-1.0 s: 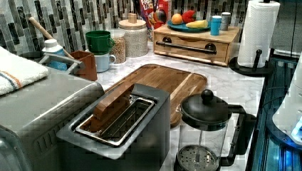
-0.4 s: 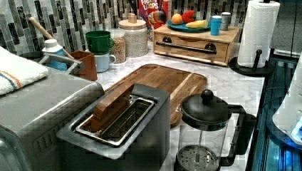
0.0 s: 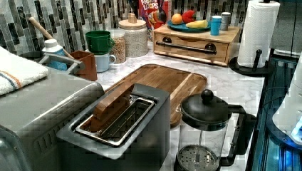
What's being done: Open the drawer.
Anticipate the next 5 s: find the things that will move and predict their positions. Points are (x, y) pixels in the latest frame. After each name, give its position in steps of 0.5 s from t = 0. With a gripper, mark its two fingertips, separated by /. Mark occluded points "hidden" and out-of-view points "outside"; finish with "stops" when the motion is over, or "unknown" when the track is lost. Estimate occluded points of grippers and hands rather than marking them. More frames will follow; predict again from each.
robot gripper: (135, 13)/(161, 10) (140, 17)/(157, 11) (150, 23)/(161, 13) (159, 31)/(168, 21) (164, 37)/(172, 27) (169, 44)/(176, 34) (171, 48)/(177, 38) (172, 53)/(179, 43) (173, 57)/(180, 47) (173, 58)/(181, 48) (165, 61)/(176, 51)

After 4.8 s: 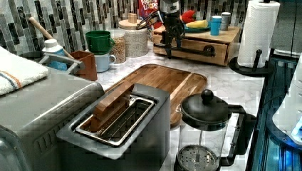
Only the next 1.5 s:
wooden drawer with black handle: (191, 49) (187, 52) (183, 56) (181, 58)
robot gripper: (169, 59)/(179, 49) (159, 64)/(172, 55) (147, 73)/(162, 65) (146, 73)/(162, 64)

